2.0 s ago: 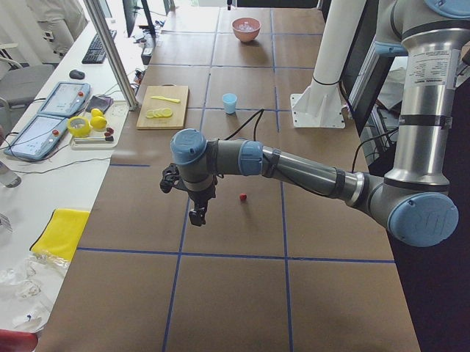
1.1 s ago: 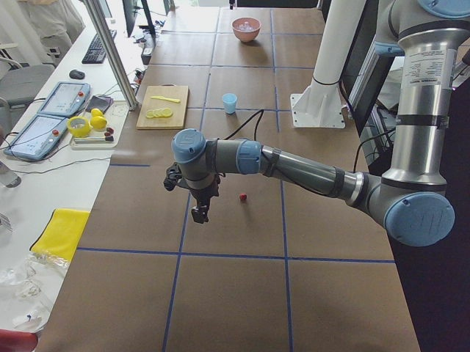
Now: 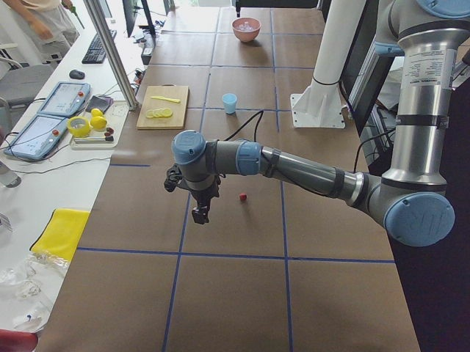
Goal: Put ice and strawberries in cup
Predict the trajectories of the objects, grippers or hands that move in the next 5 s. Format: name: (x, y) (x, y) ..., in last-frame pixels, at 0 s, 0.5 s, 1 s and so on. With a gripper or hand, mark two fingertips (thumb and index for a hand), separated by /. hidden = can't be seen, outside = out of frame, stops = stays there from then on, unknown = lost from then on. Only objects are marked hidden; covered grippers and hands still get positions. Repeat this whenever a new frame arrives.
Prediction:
clear ice cube: (248, 29) (248, 29) (248, 29) (248, 29) (248, 29) (248, 29) (248, 29) (248, 28) (248, 27) (242, 28) (231, 30)
hand on the left: (51, 35)/(51, 41) (59, 46)/(57, 53) (66, 57)/(64, 64) (73, 64)/(70, 71) (79, 69)/(76, 76) stops
robot's right gripper: (238, 19)/(238, 12) (243, 23)/(246, 17) (244, 27)/(249, 22) (245, 29)/(250, 24) (246, 30)/(251, 25) (246, 32)/(251, 27) (247, 33)/(250, 29) (247, 32)/(249, 30) (247, 31)/(249, 29) (246, 26)/(248, 24) (231, 31)/(234, 30)

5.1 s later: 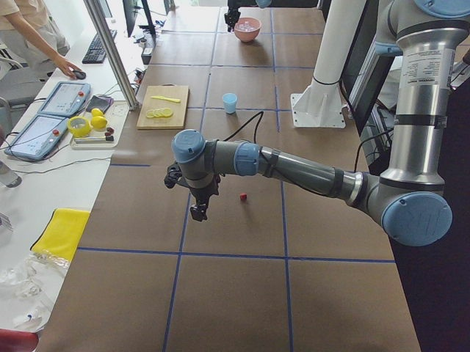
clear ice cube: (229, 31) (227, 53) (225, 75) hidden hidden hidden hidden hidden hidden hidden hidden
hand on the left: (80, 70)/(76, 78) (80, 70)/(76, 78) (80, 70)/(76, 78) (80, 70)/(76, 78) (80, 70)/(76, 78) (80, 70)/(76, 78) (78, 69)/(75, 77) (74, 64)/(72, 71) (70, 59)/(68, 66) (67, 56)/(68, 63) (67, 55)/(69, 61)
robot's right gripper: (229, 33)/(231, 33) (222, 59)/(225, 58) (223, 86)/(226, 85) (225, 95)/(228, 94) (222, 95)/(230, 91) (212, 62)/(221, 60) (227, 29)/(233, 25) (247, 20)/(249, 14) (252, 21)/(252, 15) (250, 23)/(249, 17) (249, 26)/(248, 20)

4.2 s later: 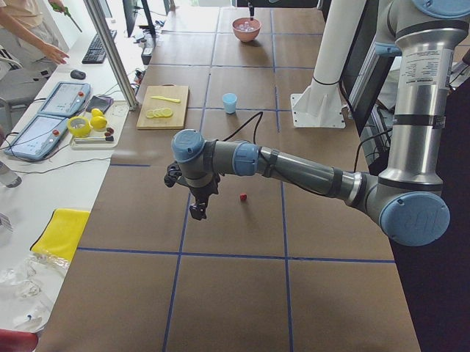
clear ice cube: (248, 28) (248, 28) (248, 28) (248, 28) (248, 28) (248, 28) (247, 22) (239, 33) (230, 49) (229, 69) (228, 88)
hand on the left: (68, 56)/(67, 64) (67, 56)/(68, 62) (67, 55)/(70, 60) (67, 55)/(72, 60) (74, 61)/(75, 67) (81, 66)/(79, 74) (80, 69)/(83, 74) stops
hand on the right: outside outside outside (91, 18)/(95, 15) (90, 22)/(94, 18) (88, 26)/(93, 21) (93, 32)/(98, 30) (94, 34)/(99, 33) stops
robot's right gripper: (251, 22)/(250, 16) (250, 25)/(249, 19) (248, 27)/(247, 21) (248, 28)/(246, 23) (247, 28)/(246, 24) (247, 27)/(246, 25) (246, 23)/(245, 21) (237, 33)/(237, 32) (228, 56)/(229, 55) (227, 84)/(229, 84) (227, 94)/(229, 93)

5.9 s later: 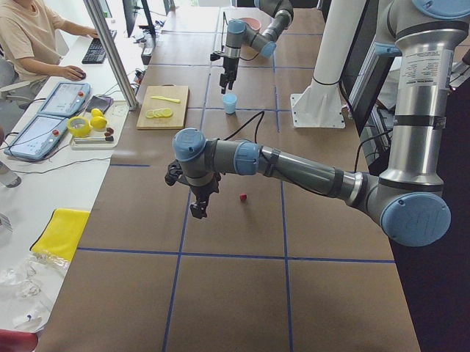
robot's right gripper: (222, 95)/(228, 91) (217, 78)/(224, 75) (224, 48)/(229, 45) (239, 26)/(240, 20) (246, 20)/(246, 14) (243, 24)/(243, 18) (244, 30)/(243, 24) (243, 30)/(242, 24) (242, 31)/(242, 26) (241, 29)/(240, 27) (236, 25)/(236, 24)

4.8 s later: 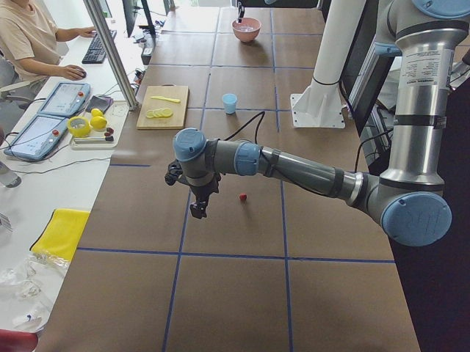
clear ice cube: (239, 22) (236, 41) (233, 60) (231, 70) hidden hidden hidden hidden hidden hidden hidden
hand on the left: (81, 68)/(84, 73) (81, 68)/(84, 73) (81, 68)/(84, 73) (80, 68)/(84, 73) (80, 69)/(84, 74) (79, 69)/(83, 74) (79, 69)/(83, 74) (79, 69)/(83, 74) (79, 69)/(83, 74) (80, 67)/(85, 70) (81, 63)/(87, 63)
robot's left gripper: (204, 216)/(215, 194) (204, 216)/(215, 194) (203, 217)/(215, 195) (203, 217)/(215, 195) (203, 217)/(215, 195) (204, 217)/(215, 195) (212, 206)/(221, 185) (223, 200)/(230, 182) (233, 203)/(237, 185) (241, 204)/(245, 187) (242, 203)/(246, 187)
robot's right gripper: (239, 25)/(239, 23) (231, 34)/(231, 33) (230, 63)/(232, 63) (227, 90)/(228, 89) (226, 94)/(228, 93) (225, 95)/(231, 92) (215, 77)/(223, 74) (214, 40)/(220, 38) (215, 33)/(221, 31) stops

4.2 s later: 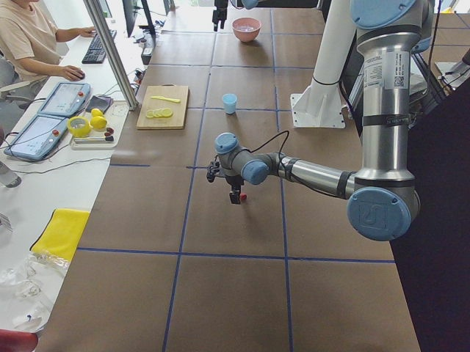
hand on the left: (79, 69)/(83, 74) (81, 65)/(86, 67) (82, 61)/(89, 60) (84, 57)/(91, 53) (80, 57)/(88, 56) (78, 59)/(84, 62) (78, 64)/(83, 68) (78, 68)/(81, 74) stops
robot's left gripper: (237, 203)/(241, 186) (242, 205)/(246, 188) (241, 203)/(245, 186) (242, 203)/(245, 191) (242, 195)/(243, 189) (232, 154)/(233, 148) (228, 108)/(228, 102) (232, 98)/(232, 93) (233, 99)/(233, 92) (228, 99)/(228, 89) (215, 113)/(216, 100)
robot's right gripper: (215, 33)/(221, 31) (215, 34)/(221, 31) (215, 33)/(221, 31) (215, 33)/(221, 31) (216, 33)/(221, 30) (216, 33)/(221, 30) (216, 33)/(222, 30) (216, 33)/(222, 30) (216, 33)/(222, 30) (216, 32)/(222, 30) (216, 24)/(221, 21)

